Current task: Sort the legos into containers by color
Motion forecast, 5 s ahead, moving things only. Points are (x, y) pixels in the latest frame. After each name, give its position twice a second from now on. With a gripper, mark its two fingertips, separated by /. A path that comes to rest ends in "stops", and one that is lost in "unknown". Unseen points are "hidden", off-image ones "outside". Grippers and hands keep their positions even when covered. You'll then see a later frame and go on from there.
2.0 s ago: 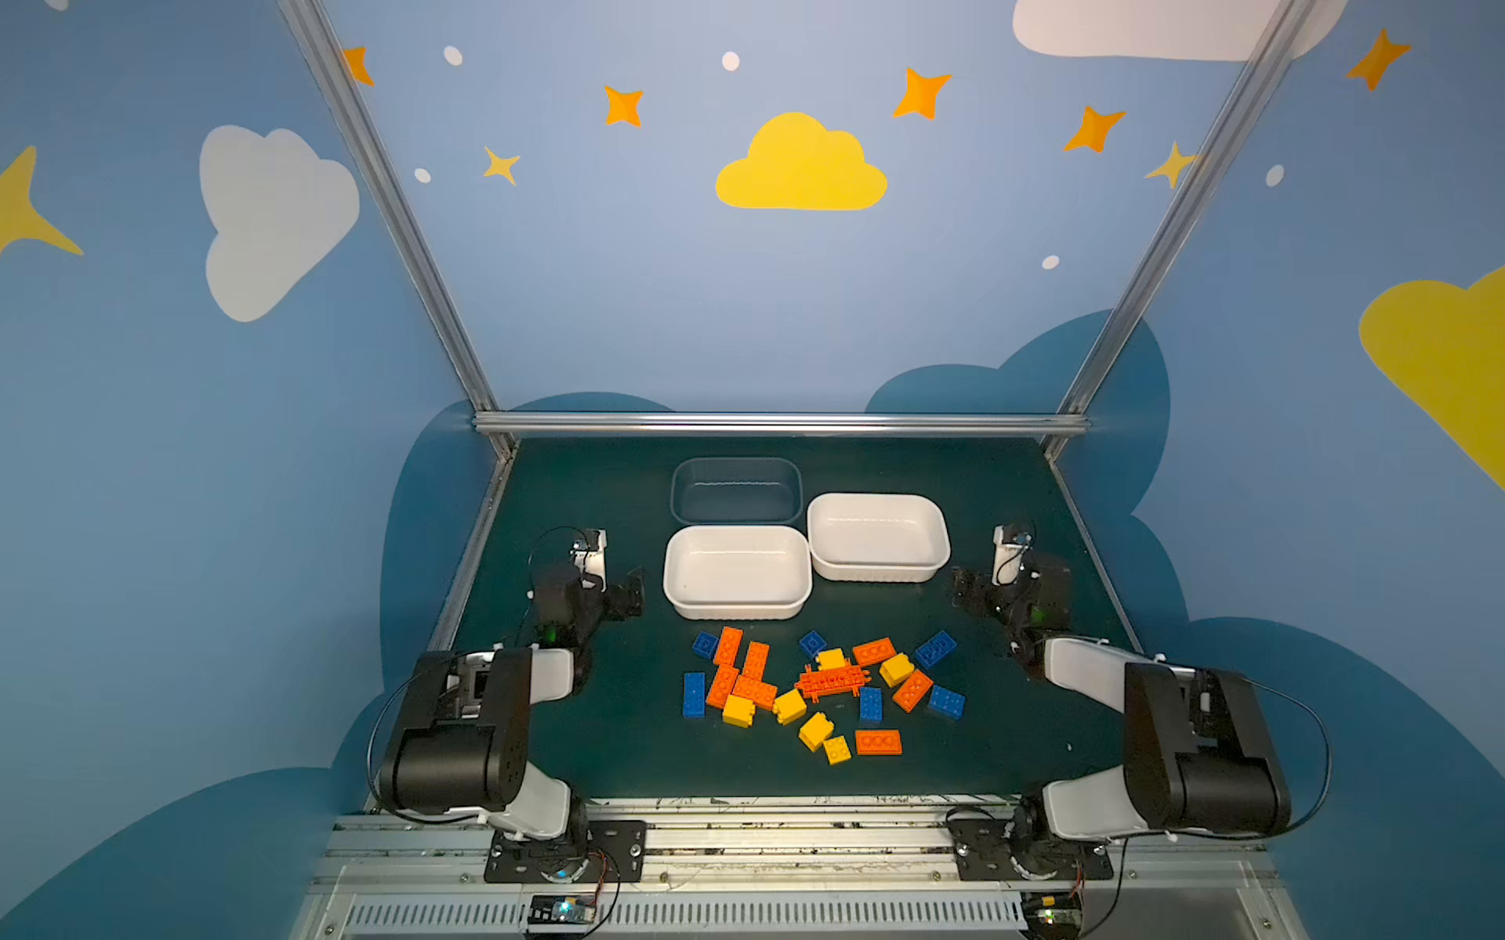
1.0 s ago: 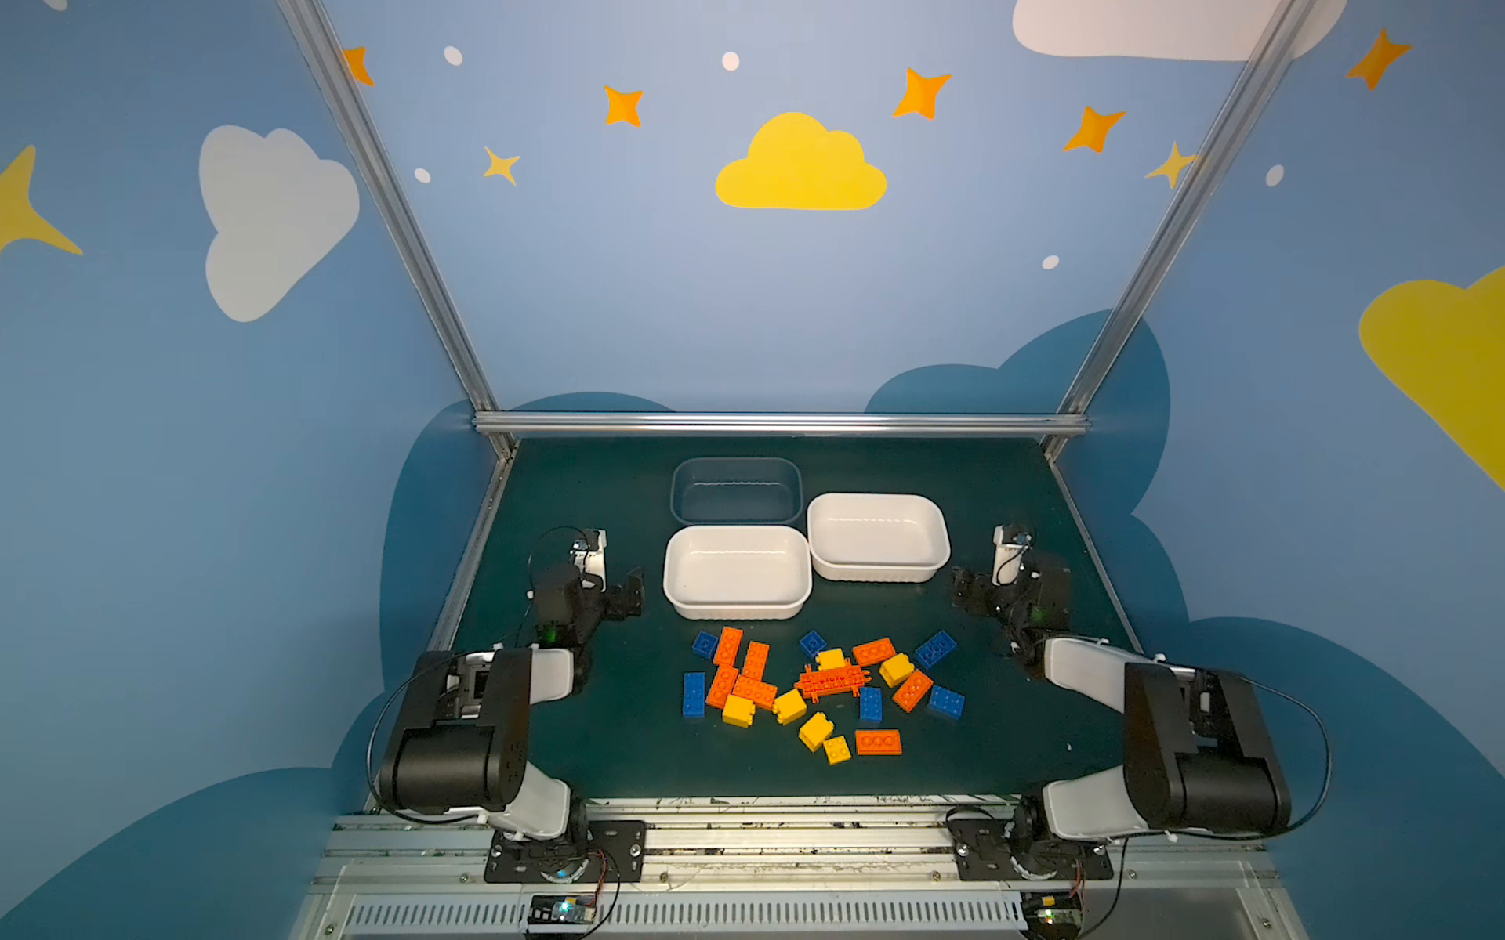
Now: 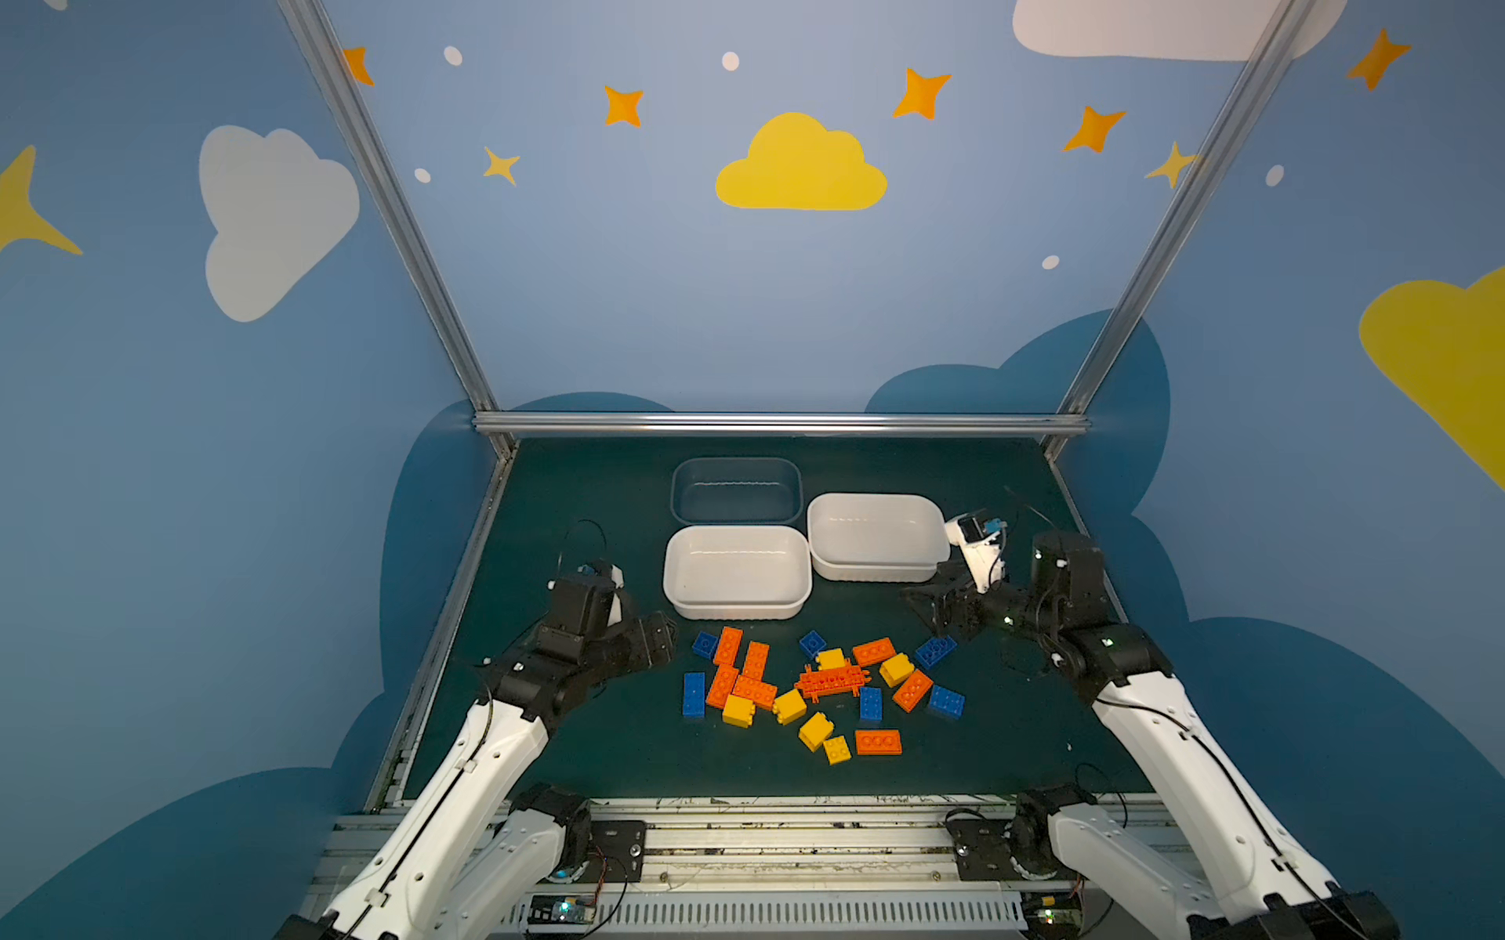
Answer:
long blue brick: (694, 693) (694, 693) (694, 693) (687, 692) (683, 676) (695, 564) (705, 498) stops
left gripper: (661, 623)/(670, 653) (675, 671)/(699, 682) (680, 693)/(710, 696) (675, 692)/(704, 696) (672, 676)/(700, 681) (682, 568)/(710, 571) (691, 501)/(718, 502) (690, 502)/(724, 503) (697, 585)/(719, 588) (689, 661)/(713, 637) (692, 664)/(715, 637)
right gripper: (908, 595)/(917, 630) (872, 631)/(891, 663) (856, 649)/(880, 679) (857, 649)/(881, 679) (858, 644)/(881, 675) (855, 614)/(872, 643) (852, 587)/(866, 615) (856, 577)/(870, 607) (859, 586)/(873, 614) (863, 607)/(878, 635) (865, 614)/(882, 642)

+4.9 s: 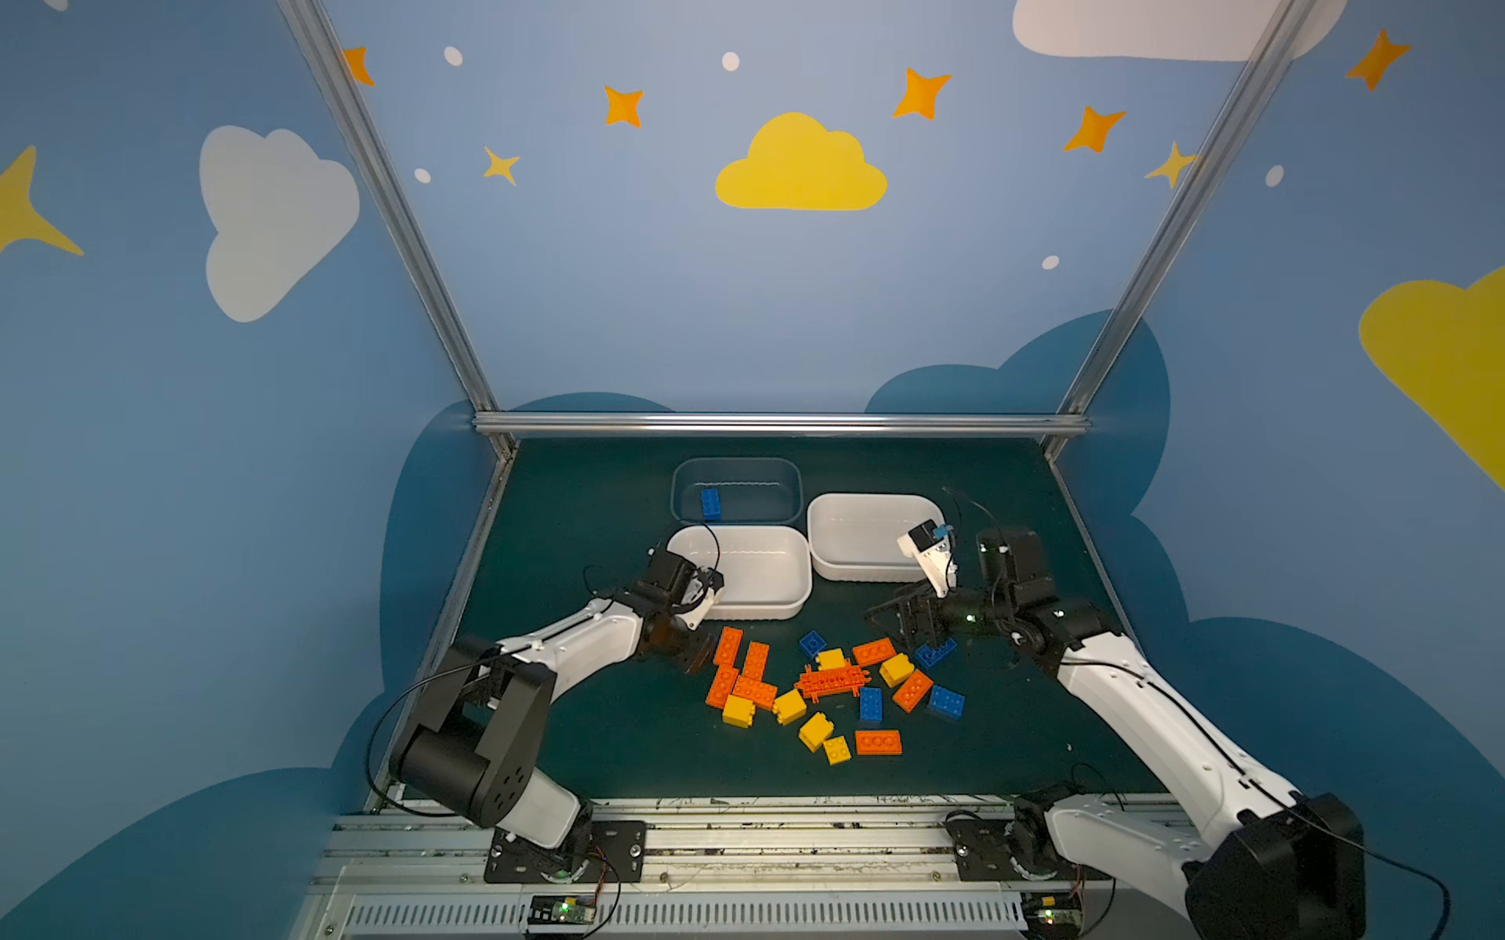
small blue brick: (703, 644) (703, 644) (711, 608) (720, 564) (720, 500) (737, 494) stops
orange brick: (727, 646) (727, 646) (727, 646) (727, 646) (727, 646) (727, 646) (727, 646) hidden (727, 646) (723, 641) (703, 579)
left gripper: (691, 665)/(715, 637) (695, 659)/(713, 637) (701, 625)/(719, 605) (707, 584)/(727, 565) (710, 514)/(731, 497) (716, 504)/(741, 484) (728, 562)/(751, 550) (714, 636)/(745, 640) (712, 651)/(743, 656) (711, 645)/(739, 652) (691, 582)/(721, 587)

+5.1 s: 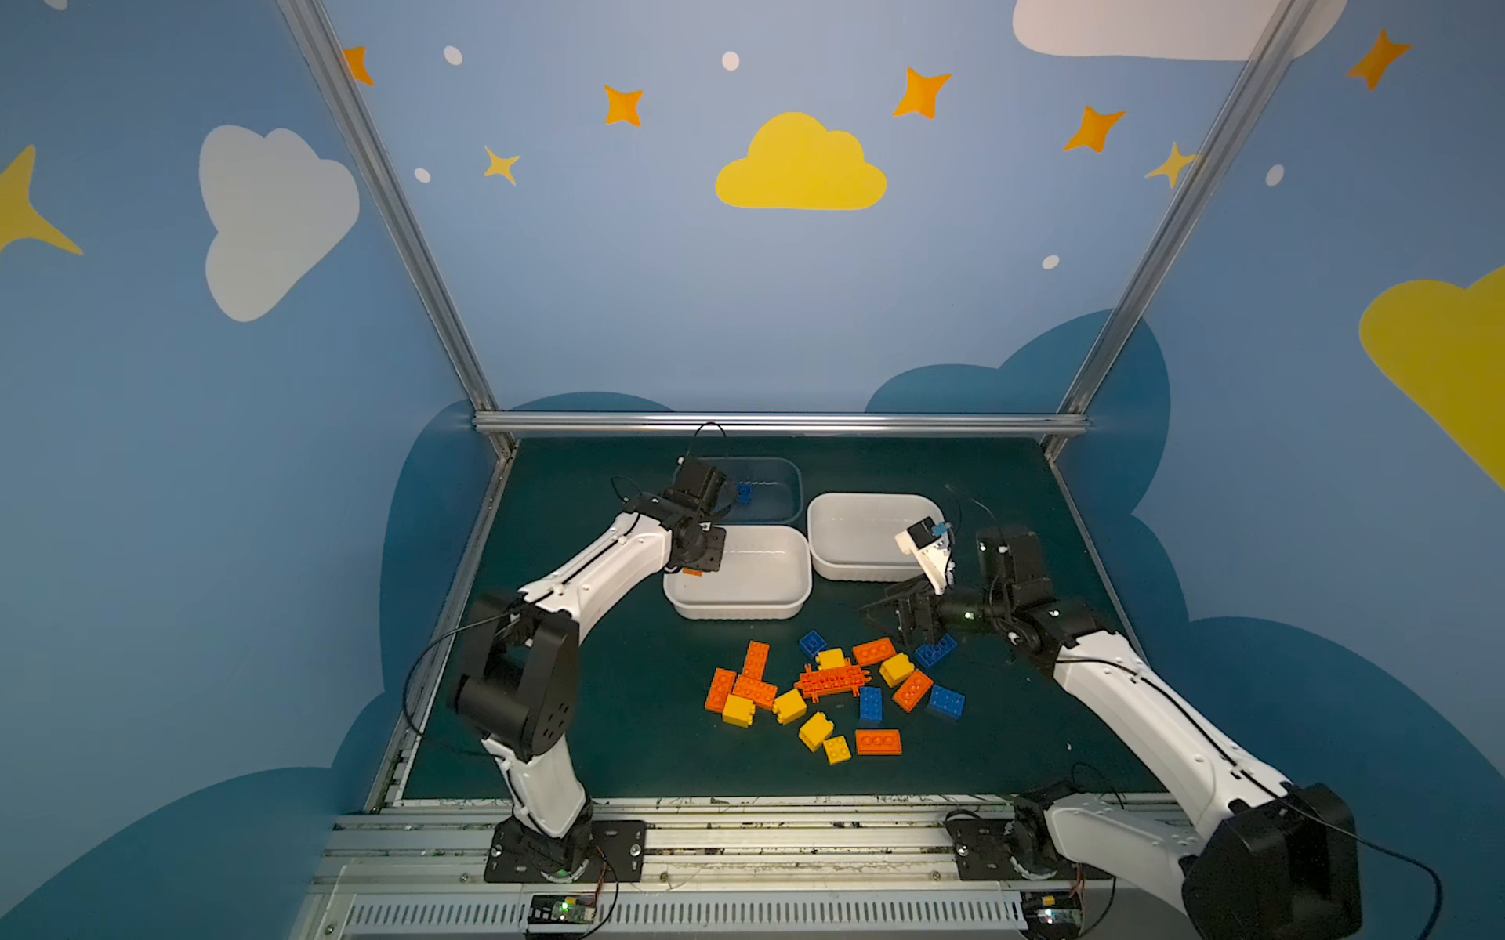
orange brick: (720, 691) (720, 691) (720, 691) (720, 691) (720, 691) (720, 691) (716, 691) (716, 673) (722, 632) (725, 602) (727, 580)
left gripper: (684, 562)/(715, 566) (689, 571)/(727, 576) (675, 674)/(712, 674) (696, 689)/(731, 693) (700, 689)/(737, 694) (698, 685)/(734, 690) (698, 687)/(731, 693) (702, 671)/(733, 677) (708, 627)/(741, 631) (710, 593)/(746, 598) (714, 597)/(751, 603)

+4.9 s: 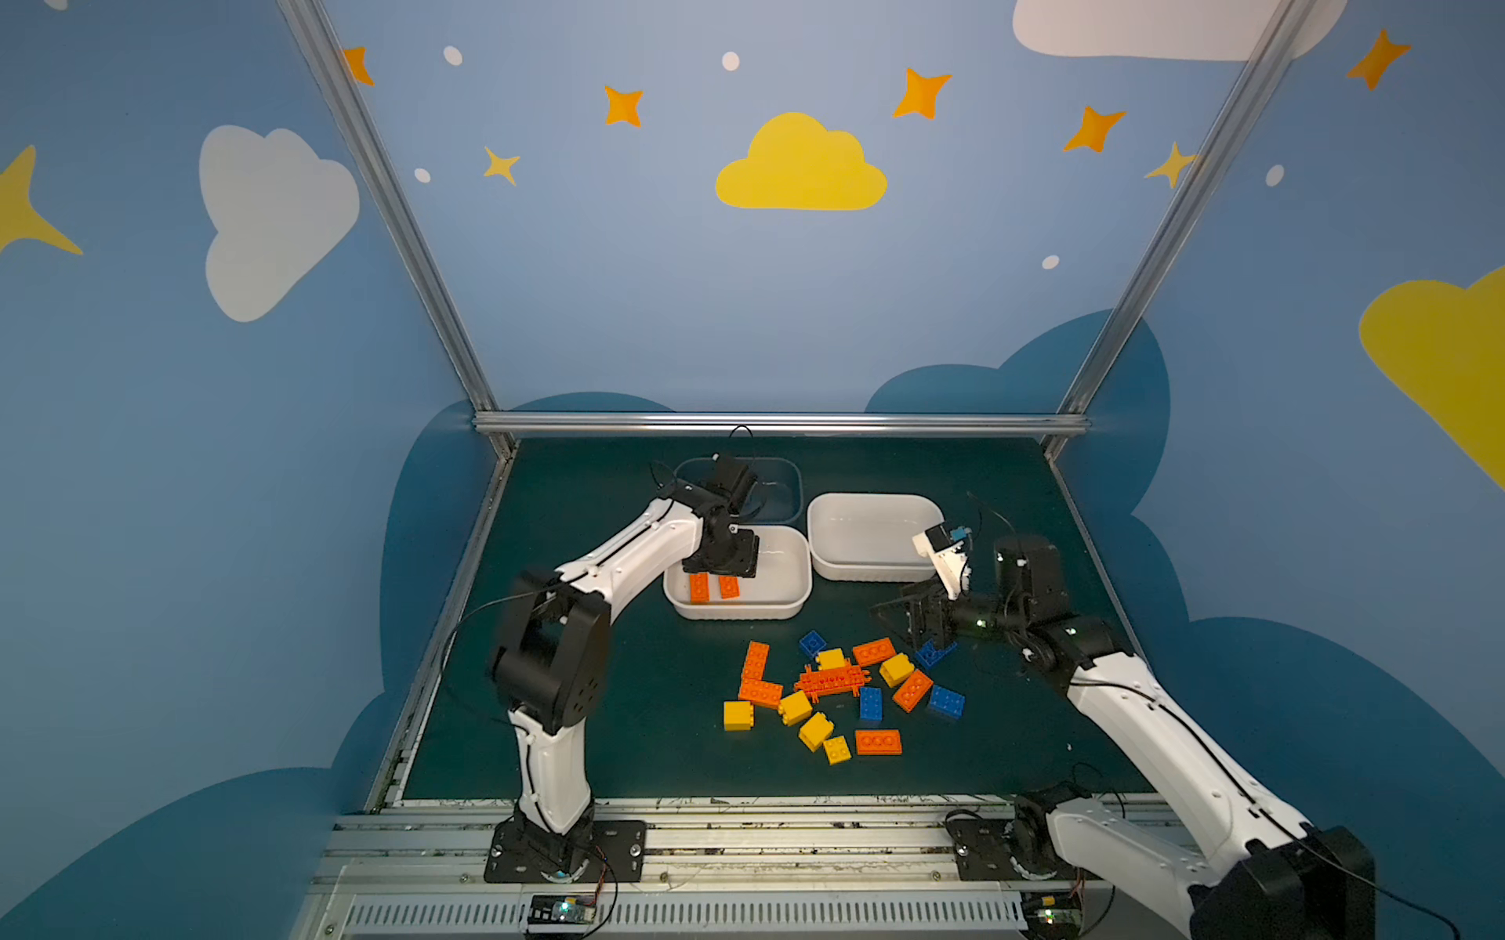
yellow brick: (736, 714) (736, 714) (736, 714) (736, 714) (740, 711) (794, 602) (842, 532) stops
left gripper: (712, 569)/(750, 573) (718, 675)/(752, 683) (726, 723)/(744, 703) (729, 729)/(739, 702) (733, 725)/(742, 699) (781, 620)/(796, 594) (833, 551)/(850, 527) (843, 536)/(865, 509) (786, 598)/(818, 593) (746, 648)/(783, 655) (741, 662)/(772, 669)

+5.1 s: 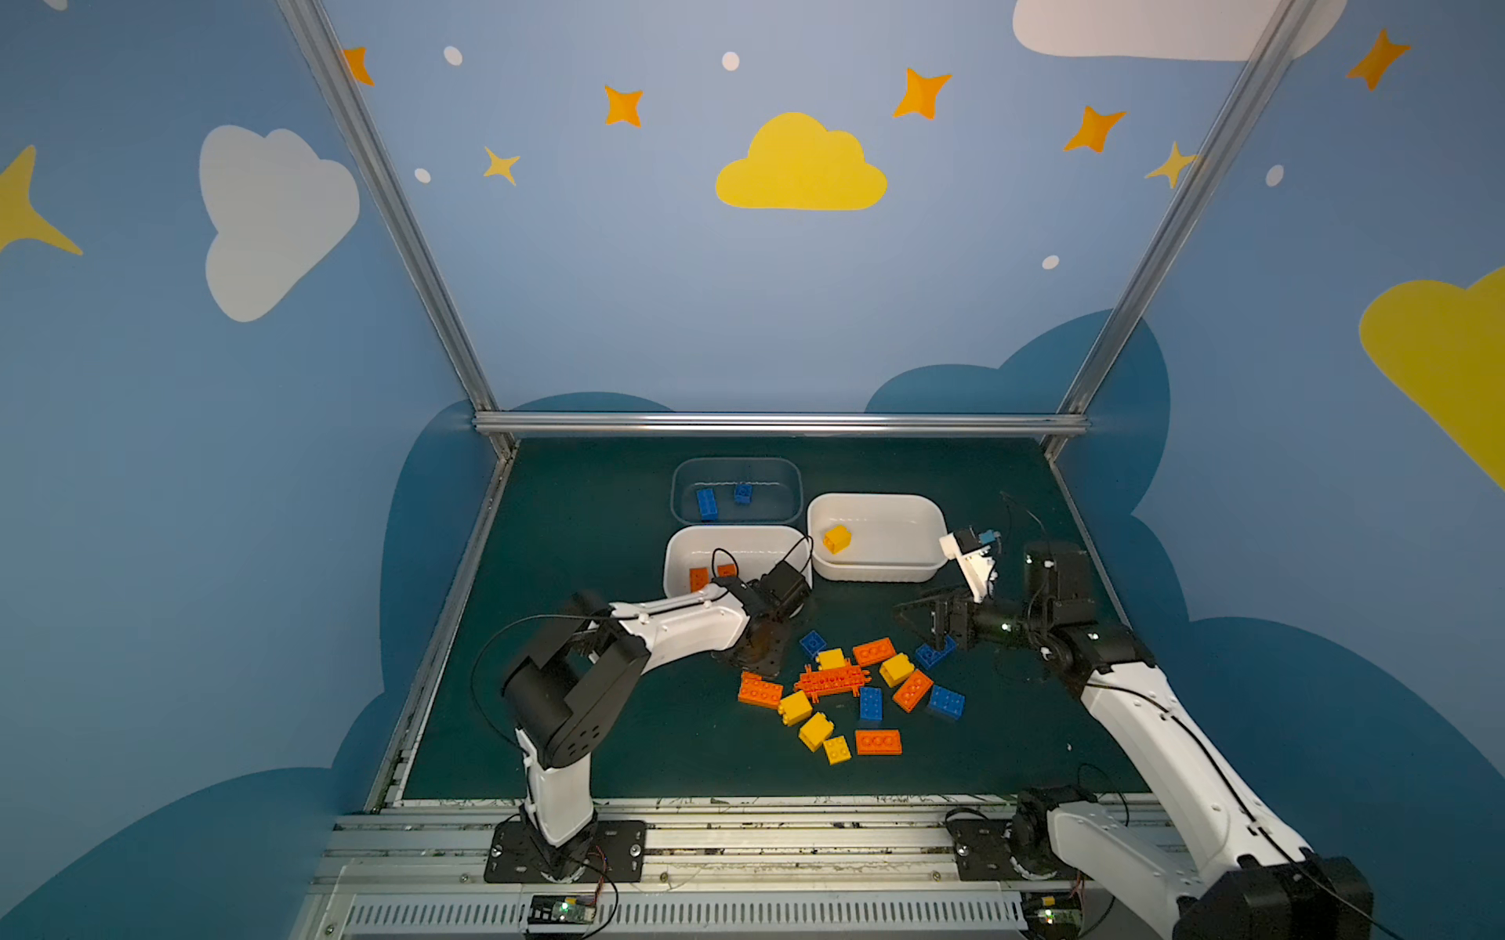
orange brick: (755, 660) (767, 625) (767, 564) (767, 564) (767, 564) (767, 564) (767, 564) hidden hidden (767, 564) (767, 564)
orange brick: (760, 693) (757, 696) (757, 696) (757, 696) (757, 696) (757, 696) (757, 696) (762, 601) (756, 568) (731, 578) (731, 578)
left gripper: (741, 663)/(771, 670) (752, 625)/(783, 632) (736, 559)/(769, 564) (738, 622)/(771, 615) (742, 689)/(773, 670) (748, 711)/(761, 681) (750, 708)/(760, 681) (752, 616)/(768, 594) (746, 570)/(772, 577) (718, 575)/(750, 580) (722, 563)/(759, 568)

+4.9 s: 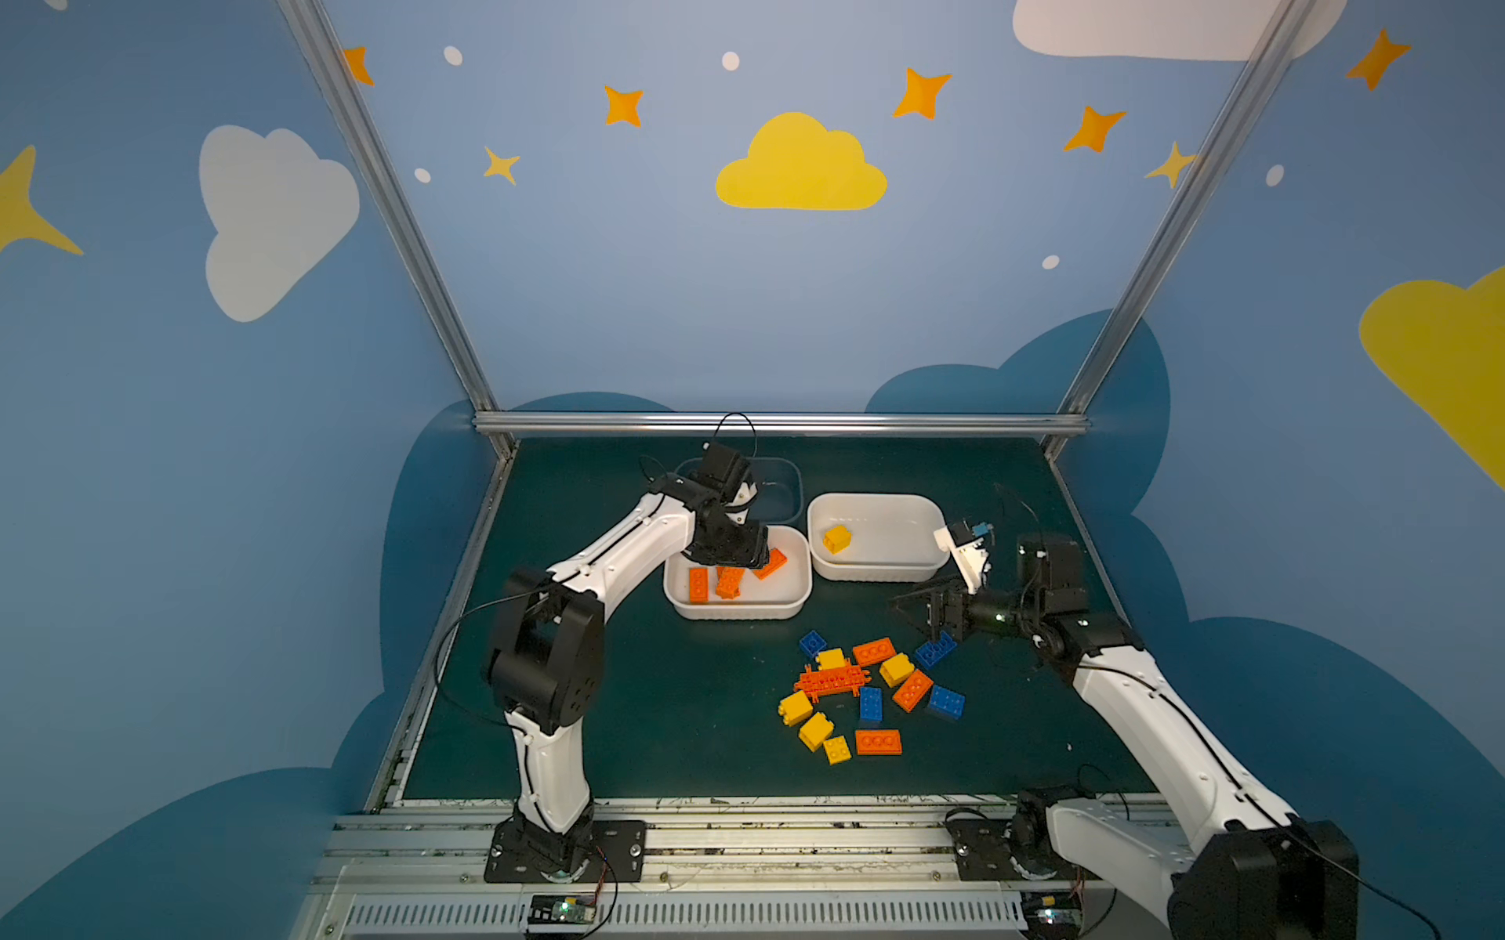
orange brick: (731, 578) (731, 578) (734, 574) (771, 589) (774, 590) hidden hidden hidden hidden hidden (774, 590)
left gripper: (724, 559)/(762, 564) (713, 579)/(749, 584) (719, 572)/(750, 576) (750, 580)/(777, 585) (760, 587)/(785, 580) (788, 674)/(814, 656) (802, 663)/(828, 646) (813, 647)/(836, 630) (823, 631)/(845, 614) (766, 551)/(789, 542) (726, 497)/(750, 495)

